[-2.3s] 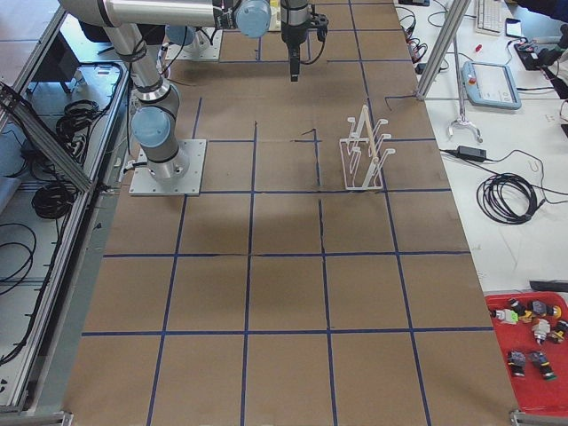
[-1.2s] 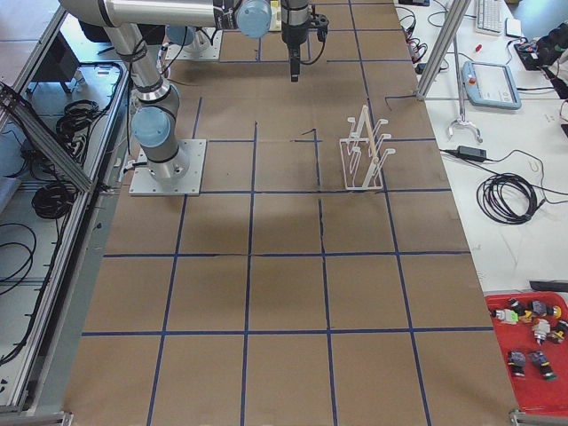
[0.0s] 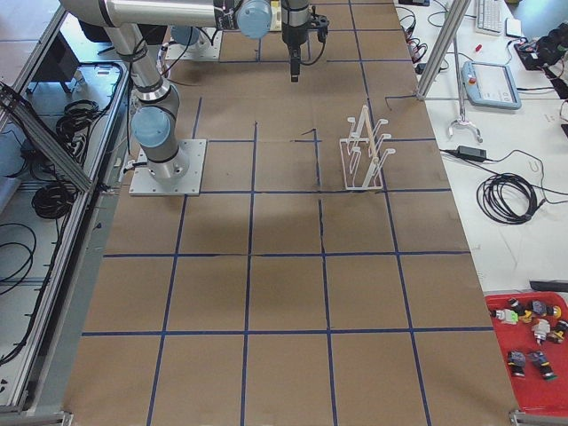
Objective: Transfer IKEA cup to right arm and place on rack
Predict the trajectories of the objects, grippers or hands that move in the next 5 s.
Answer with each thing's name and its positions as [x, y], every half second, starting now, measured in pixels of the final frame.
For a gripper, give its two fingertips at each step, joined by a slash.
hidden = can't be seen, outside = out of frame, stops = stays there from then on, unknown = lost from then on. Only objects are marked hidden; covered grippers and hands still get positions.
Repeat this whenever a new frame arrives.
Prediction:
robot's left gripper: outside outside outside outside [303, 3]/[305, 13] [298, 13]/[299, 22] [298, 14]/[299, 24] [298, 14]/[299, 22] [300, 16]/[300, 16] outside outside
robot's right gripper: [294, 64]/[294, 81] [294, 64]/[295, 81] [300, 62]/[300, 80] [311, 60]/[310, 80] [319, 51]/[311, 74] [321, 48]/[312, 72] [323, 39]/[310, 63] [316, 29]/[306, 53] [314, 21]/[305, 46] [315, 16]/[306, 42] [317, 16]/[308, 42]

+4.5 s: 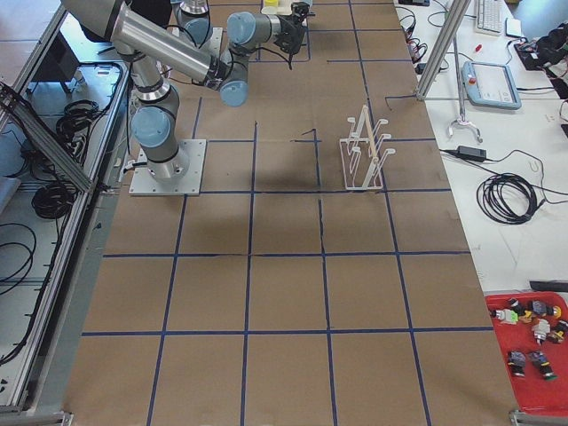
robot's left gripper: outside outside outside outside [344, 0]/[344, 0] [326, 12]/[326, 12] [317, 17]/[317, 17] stops
robot's right gripper: [314, 17]/[306, 42] [317, 16]/[308, 42] [317, 16]/[309, 42] [320, 20]/[311, 46] [322, 23]/[309, 45] [321, 23]/[308, 44] [322, 24]/[308, 45] [326, 19]/[313, 41] [330, 16]/[317, 38] [335, 15]/[322, 36] [339, 13]/[326, 34]

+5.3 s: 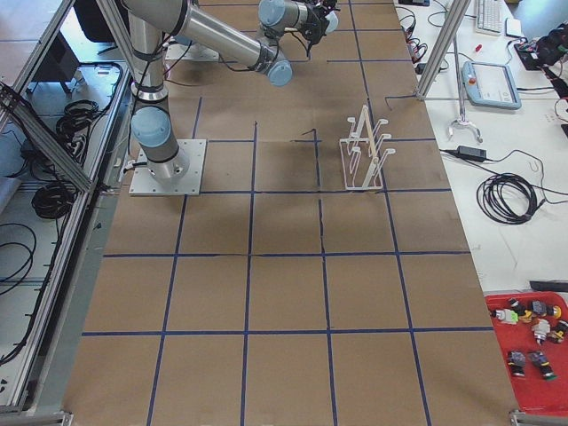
light blue cup: [328, 21] [328, 21] [328, 21] [329, 21] [330, 22] [336, 27] [350, 40] [364, 54] [377, 70] [390, 87] [391, 99]
robot's left gripper: [317, 18]/[317, 18] [317, 17]/[317, 18] [317, 17]/[317, 17] [321, 17]/[316, 17] [327, 11]/[308, 13] outside/[316, 3] outside/[329, 3] outside/[340, 1] outside outside outside
robot's right gripper: [339, 12]/[326, 34] [339, 14]/[328, 32] [338, 15]/[329, 31] [338, 15]/[329, 31] [338, 16]/[329, 31] [346, 19]/[337, 35] [360, 31]/[353, 49] [373, 46]/[371, 65] [385, 63]/[386, 80] [399, 76]/[403, 91] [401, 90]/[405, 105]

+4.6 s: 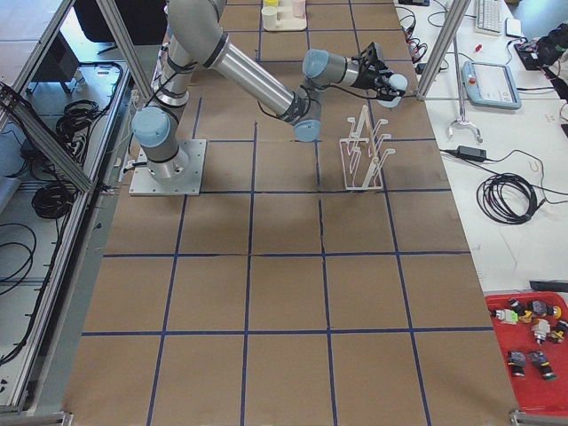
light blue cup: [392, 91] [391, 101] [389, 111] [384, 118] [383, 125] [382, 131] stops
robot's left gripper: outside outside outside outside outside [281, 2]/[279, 11] [277, 9]/[275, 18] [270, 14]/[269, 23] [270, 18]/[270, 22] [272, 16]/[272, 17] outside
robot's right gripper: [401, 79]/[405, 94] [401, 92]/[405, 107] [398, 100]/[401, 115] [394, 103]/[398, 119] [393, 100]/[397, 120] [394, 96]/[398, 117] [394, 74]/[398, 96] [373, 44]/[375, 70] [348, 18]/[348, 47] [329, 13]/[324, 41] [329, 11]/[321, 37]

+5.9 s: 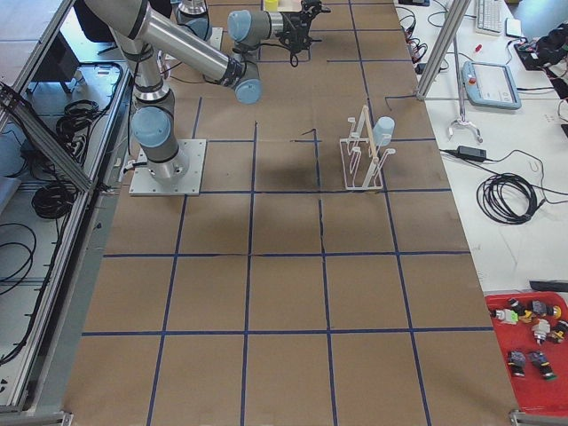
cream white cup: hidden hidden hidden [350, 1] [341, 7] [332, 13] [327, 16] stops
robot's left gripper: outside outside outside outside [329, 10]/[328, 10] [320, 17]/[320, 17] stops
robot's right gripper: [330, 13]/[322, 39] [330, 13]/[322, 39] [330, 13]/[322, 39] [330, 14]/[322, 39] [330, 16]/[321, 41] [327, 19]/[315, 41] [324, 16]/[311, 37] [323, 16]/[310, 36] [330, 13]/[316, 33] [338, 11]/[324, 31] [340, 11]/[326, 31]

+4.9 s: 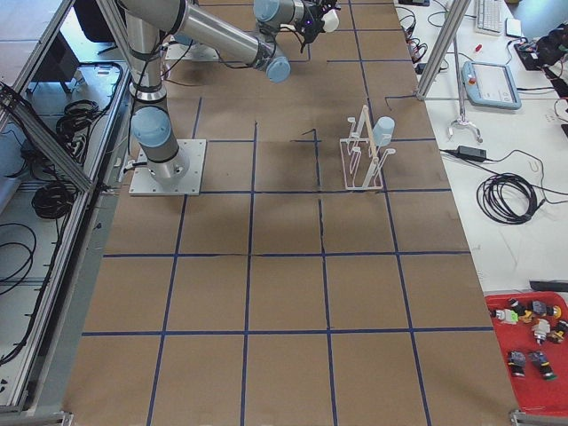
cream white cup: [328, 20] [328, 20] [328, 20] [328, 20] [328, 20] [328, 20] [330, 22] [338, 27] [351, 42] [368, 66] [385, 90]
robot's left gripper: [318, 17]/[318, 18] [318, 18]/[318, 18] [318, 17]/[318, 18] [318, 17]/[318, 17] [318, 17]/[318, 17] [322, 16]/[316, 17] [327, 11]/[310, 14] [333, 0]/[315, 4] outside outside outside
robot's right gripper: [340, 11]/[326, 31] [339, 11]/[325, 31] [339, 12]/[325, 32] [338, 14]/[327, 30] [338, 15]/[328, 29] [338, 15]/[327, 29] [338, 15]/[327, 29] [343, 17]/[333, 32] [363, 31]/[353, 48] [382, 56]/[375, 77] [395, 81]/[391, 100]

